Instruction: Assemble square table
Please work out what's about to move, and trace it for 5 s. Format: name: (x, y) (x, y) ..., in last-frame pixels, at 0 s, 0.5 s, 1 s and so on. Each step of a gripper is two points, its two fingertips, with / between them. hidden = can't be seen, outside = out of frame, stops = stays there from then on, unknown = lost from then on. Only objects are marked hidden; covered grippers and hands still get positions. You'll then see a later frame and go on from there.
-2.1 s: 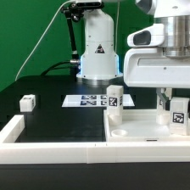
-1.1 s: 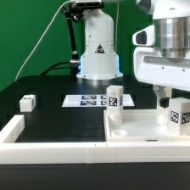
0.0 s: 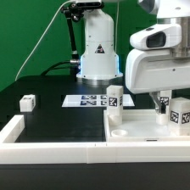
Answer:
gripper: (165, 112)/outside (174, 112)/(188, 109) (173, 111)/(188, 110) (172, 110)/(188, 111) (174, 109)/(187, 112) (167, 108)/outside (169, 112)/outside (168, 113)/outside (168, 114)/outside (175, 112)/(188, 110) (171, 112)/(187, 111)

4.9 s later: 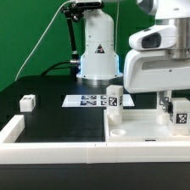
white table leg: (179, 117) (175, 117) (172, 118) stops
white square tabletop: (146, 127) (143, 127) (141, 126) stops
gripper: (173, 112)/(188, 110) (166, 111)/(182, 113) (157, 104)/outside (131, 85)/(165, 85) (94, 94)/(126, 94) (88, 94)/(119, 95) (50, 93)/(79, 94) (21, 92)/(50, 93) (12, 94)/(39, 96) (13, 96)/(39, 98) (18, 100)/(43, 100)

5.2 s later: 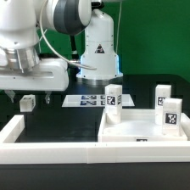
white table leg: (28, 103) (28, 103) (28, 103) (28, 103) (28, 103) (28, 103) (27, 103) (30, 96) (32, 85) (38, 87) (43, 87)
gripper: (18, 102)/(42, 102) (18, 101)/(42, 100) (15, 102)/(39, 102) (14, 102)/(37, 100) (16, 102)/(38, 101) (18, 104)/(36, 103) (22, 104)/(32, 104) (25, 97)/(35, 96) (27, 87)/(38, 86) (32, 90)/(44, 89) (36, 89)/(49, 88)

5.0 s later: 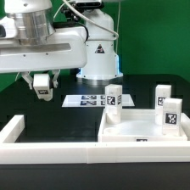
white table leg: (43, 87) (49, 89) (54, 91) (59, 92) (66, 93) (70, 92) (71, 93) (83, 94) (91, 97) (100, 101) (105, 103)
gripper: (36, 89)/(49, 88) (29, 88)/(42, 89) (48, 89)/(62, 89) (52, 91)/(66, 92) (60, 92)/(75, 92) (62, 90)/(77, 90) (64, 90)/(79, 91) (77, 91)/(93, 92) (77, 92)/(93, 93) (87, 98)/(103, 98) (98, 100)/(114, 100)

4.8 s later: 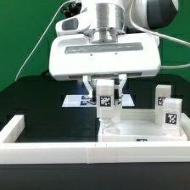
white table leg: (105, 103) (106, 103) (110, 107) (111, 110) (112, 112) (111, 112) (109, 113) stops
white table leg: (114, 104) (114, 104) (114, 104) (114, 103) (110, 103) (109, 103) stops
white table leg: (163, 105) (163, 105) (164, 105) (163, 105) (159, 104) (157, 103) stops
gripper: (97, 100)/(113, 100) (98, 101)/(114, 100) (103, 105)/(119, 105) (103, 110)/(118, 110) (103, 110)/(119, 110) (103, 112)/(118, 112) (103, 113)/(119, 112) (92, 110)/(126, 109) (92, 110)/(125, 110) (95, 112)/(129, 108) (95, 112)/(128, 107)

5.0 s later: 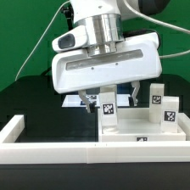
white table leg: (170, 115) (170, 115) (174, 115) (177, 114) (178, 115) (177, 117) (172, 117) stops
white table leg: (109, 113) (111, 113) (112, 113) (114, 113) (115, 113) (113, 113) (113, 113) (113, 113) (113, 113) (113, 113) (116, 112)
white square tabletop: (139, 125) (139, 125) (142, 125) (146, 124) (146, 125) (145, 126) (141, 126) stops
white table leg: (109, 103) (109, 103) (111, 103) (114, 102) stops
white table leg: (156, 103) (156, 103) (159, 103) (162, 102) (163, 103) stops
gripper: (95, 112)/(128, 107) (103, 112)/(120, 109) (105, 112)/(118, 110) (109, 112)/(121, 111) (111, 112)/(119, 112) (110, 112)/(114, 113) (108, 112)/(117, 113) (103, 112)/(129, 112) (99, 113)/(131, 111) (99, 114)/(132, 111) (104, 114)/(127, 112)

